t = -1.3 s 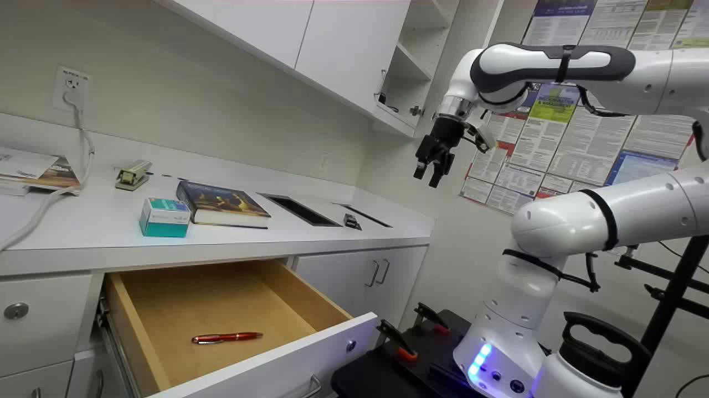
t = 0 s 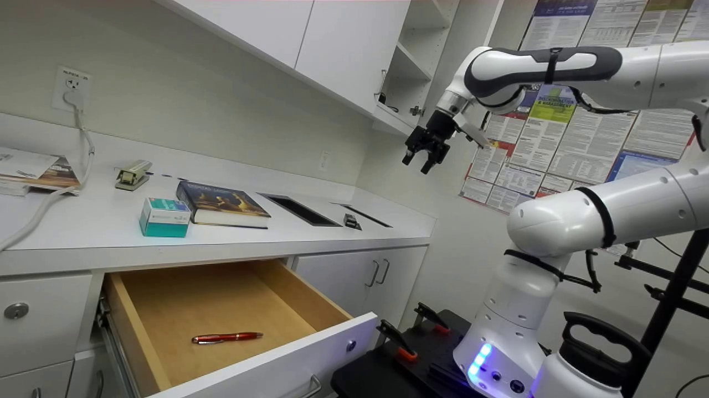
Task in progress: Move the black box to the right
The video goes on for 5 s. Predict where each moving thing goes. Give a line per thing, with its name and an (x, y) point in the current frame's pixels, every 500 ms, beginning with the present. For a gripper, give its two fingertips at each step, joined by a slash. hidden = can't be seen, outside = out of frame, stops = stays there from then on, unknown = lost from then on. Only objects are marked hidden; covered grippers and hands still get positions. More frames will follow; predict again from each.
gripper: (422, 172)/(405, 164) (410, 173)/(391, 165) (406, 174)/(388, 166) (385, 186)/(366, 177) (373, 199)/(355, 191) (370, 202)/(352, 194) (365, 211)/(346, 206) (360, 216)/(341, 211) (356, 221)/(343, 217) (354, 220)/(345, 218) (357, 211)/(350, 210)

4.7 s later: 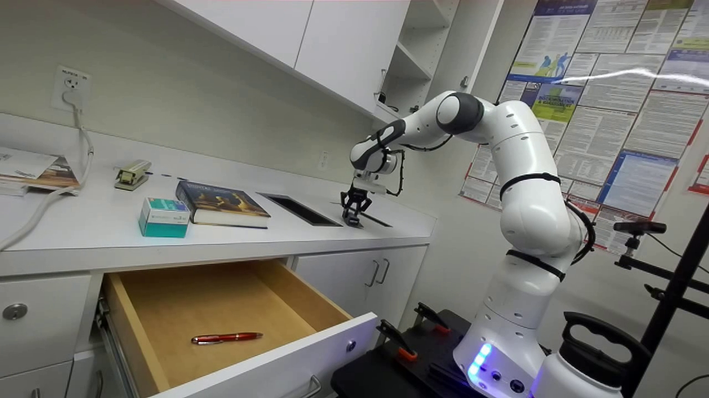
gripper: (354, 218)/(346, 217) (357, 208)/(351, 207) (356, 208)/(350, 208) (361, 212)/(357, 213) (362, 209)/(359, 210) (354, 210)/(352, 212) (352, 201)/(348, 204) (350, 196)/(343, 199) (348, 190)/(337, 191) (352, 189)/(340, 188) (359, 186)/(347, 185)

